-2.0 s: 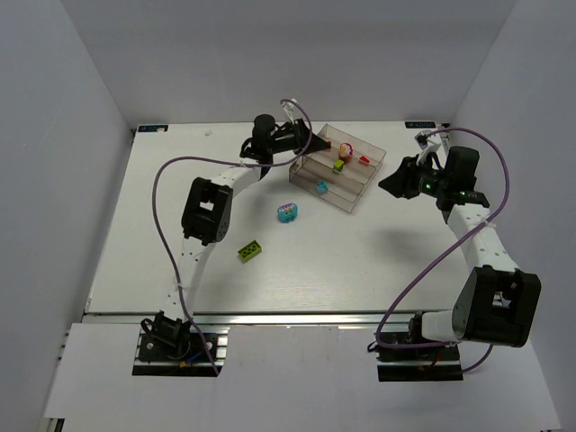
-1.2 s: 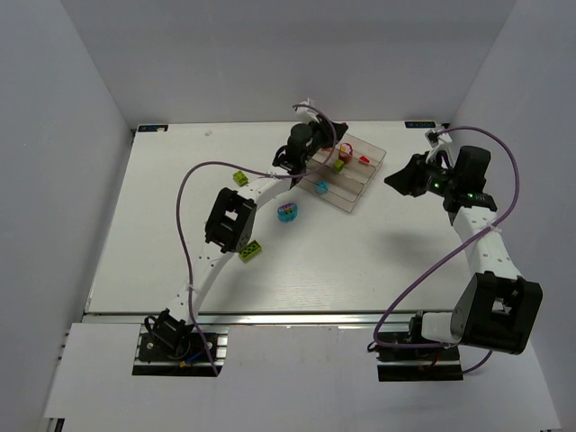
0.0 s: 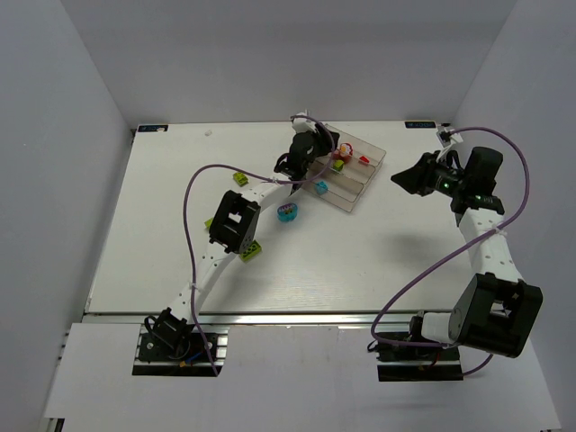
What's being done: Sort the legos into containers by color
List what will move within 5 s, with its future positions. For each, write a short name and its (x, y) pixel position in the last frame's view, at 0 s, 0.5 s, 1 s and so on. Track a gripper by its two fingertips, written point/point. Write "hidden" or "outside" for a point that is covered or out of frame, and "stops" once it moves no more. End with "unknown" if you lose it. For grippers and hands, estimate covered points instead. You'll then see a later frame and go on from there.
rounded teal printed lego: (287, 212) (287, 212) (287, 212) (282, 213) (240, 211) (145, 199) (127, 196) (126, 194) hidden hidden (127, 196)
robot's left gripper: (327, 137)/(338, 134) (326, 118)/(326, 118) (208, 183)/(239, 181) (182, 210)/(214, 208) (190, 208)/(222, 209) (196, 209)/(227, 211) (193, 209)/(224, 210) (182, 213)/(212, 206) (134, 194)/(156, 174) (113, 206)/(136, 188) (114, 198)/(140, 188)
robot's right gripper: (392, 176)/(398, 175) (364, 221)/(368, 204) (315, 238)/(307, 211) (288, 217)/(280, 194) (290, 217)/(287, 207) (286, 224)/(284, 208) (283, 221)/(281, 205) (292, 212)/(295, 196) (321, 192)/(332, 175) (330, 190)/(340, 173) (330, 191)/(340, 176)

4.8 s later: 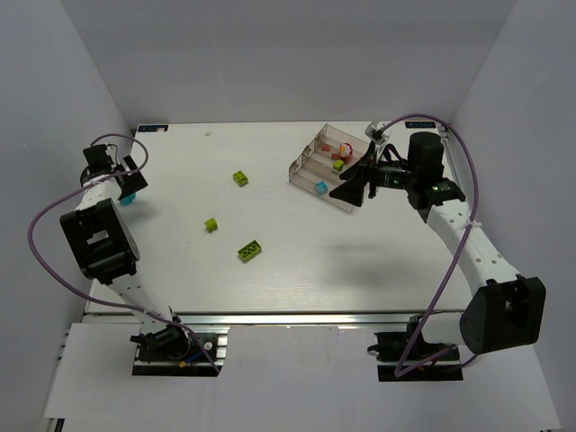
rounded teal printed lego: (127, 196) (127, 196) (127, 196) (127, 196) (129, 197) (131, 197) (162, 171) (275, 166) (309, 165) (330, 165) (335, 178)
robot's left gripper: (116, 199)/(141, 187) (105, 197)/(132, 189) (109, 196)/(136, 191) (116, 193)/(141, 189) (121, 196)/(144, 193) (124, 197)/(138, 195) (145, 168)/(157, 163) (274, 167)/(283, 165) (324, 159)/(336, 154) (323, 165)/(335, 159) (321, 169)/(338, 161)
robot's right gripper: (329, 191)/(339, 176) (332, 190)/(342, 175) (335, 187)/(345, 174) (338, 185)/(349, 173) (340, 184)/(351, 172) (342, 184)/(353, 172) (353, 177)/(354, 176) (391, 161)/(391, 161) (402, 162)/(402, 162) stops

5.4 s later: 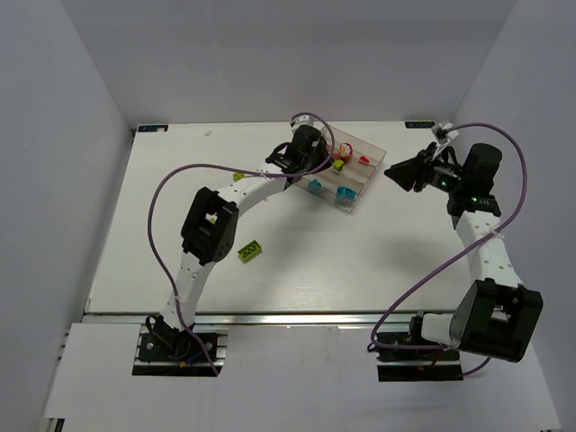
long lime green lego brick: (249, 251) (249, 251) (247, 252) (243, 254) (242, 253) (271, 199) hidden hidden (354, 179) stops
small lime green lego brick: (211, 225) (211, 225) (211, 225) (211, 225) (211, 225) (211, 225) (211, 225) (211, 225) (211, 225) (211, 225) (222, 217)
robot's left gripper: (328, 161)/(332, 160) (230, 157)/(252, 152) (161, 188)/(192, 179) (141, 193)/(173, 179) (142, 193)/(172, 180) (171, 187)/(171, 187) (192, 209)/(219, 203) (193, 222)/(219, 214) (193, 233)/(219, 223) (201, 228)/(219, 220) (212, 223)/(223, 219)
robot's right gripper: (384, 170)/(390, 166) (313, 245)/(306, 220) (261, 242)/(248, 220) (259, 260)/(245, 240) (246, 255)/(243, 248) (268, 213)/(270, 204) (324, 164)/(332, 158) (351, 159)/(358, 153) (350, 163)/(359, 154) (351, 163)/(352, 162) (351, 181)/(367, 169)

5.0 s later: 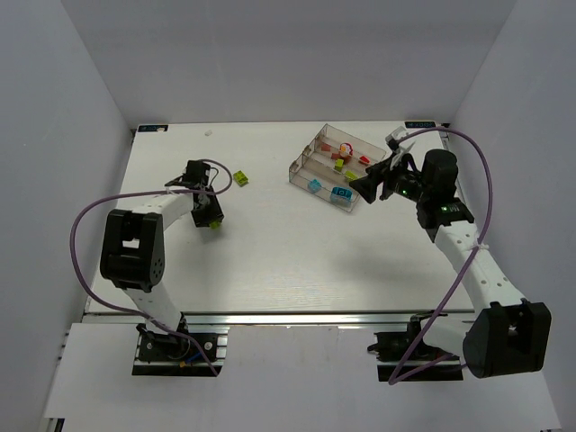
small lime green lego brick: (214, 223) (290, 157) hidden (312, 162) stops
square lime green lego brick: (240, 178) (240, 178) hidden hidden (240, 178) (240, 178) (240, 178) (240, 178) (284, 151) (321, 141) (329, 145)
robot's left gripper: (210, 224)/(220, 220) (290, 156)/(296, 154) (331, 153)/(336, 151) (326, 143)/(338, 140) (295, 141)/(307, 136) (230, 149)/(251, 137) (221, 181)/(241, 171) (233, 182)/(242, 177) (276, 165)/(284, 162) (321, 142)/(326, 141) (326, 146)/(334, 144)
robot's right gripper: (350, 181)/(365, 169) (379, 169)/(379, 169) (388, 168)/(388, 168) (391, 169)/(391, 169) (390, 170)/(390, 170) stops

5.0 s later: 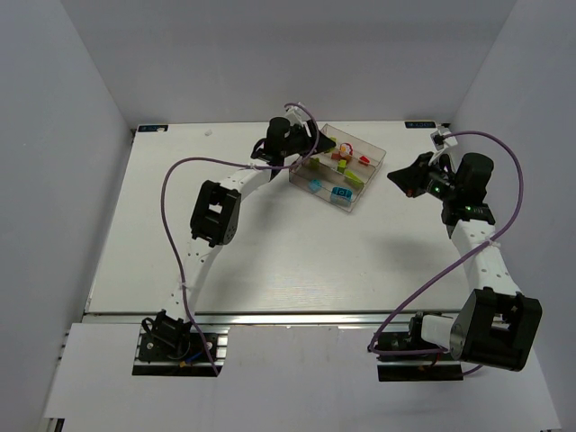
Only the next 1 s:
square lime green lego brick: (330, 145) (323, 162) (323, 163)
robot's left gripper: (325, 146)/(335, 144) (327, 141)/(332, 140) (276, 154)/(291, 156)
robot's right gripper: (389, 173)/(389, 173) (390, 173)/(390, 173) (377, 183)/(394, 174)

